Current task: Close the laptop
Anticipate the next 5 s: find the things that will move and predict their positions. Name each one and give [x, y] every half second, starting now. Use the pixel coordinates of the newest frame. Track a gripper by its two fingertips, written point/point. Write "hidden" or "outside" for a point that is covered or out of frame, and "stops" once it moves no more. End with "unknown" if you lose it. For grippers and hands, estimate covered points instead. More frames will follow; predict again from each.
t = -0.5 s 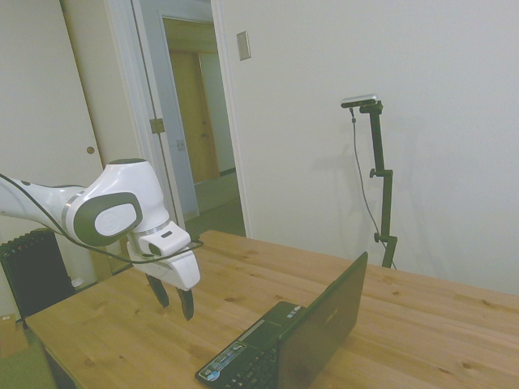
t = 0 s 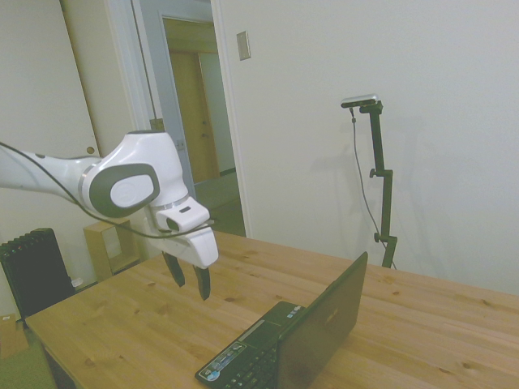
black laptop: [294, 342] [294, 342] [294, 342] [294, 342] [294, 342] [294, 342] [294, 342] [294, 342] [294, 342] [292, 340] [283, 341]
gripper: [206, 296]/[184, 284] [243, 242]/[219, 231] [297, 277]/[265, 255] [395, 340]/[344, 301] [412, 352]/[362, 319] [390, 343]/[345, 313] [390, 347]/[350, 319] [378, 339]/[360, 327] [365, 326]/[363, 325] [338, 306]/[338, 306] [287, 283]/[287, 283]

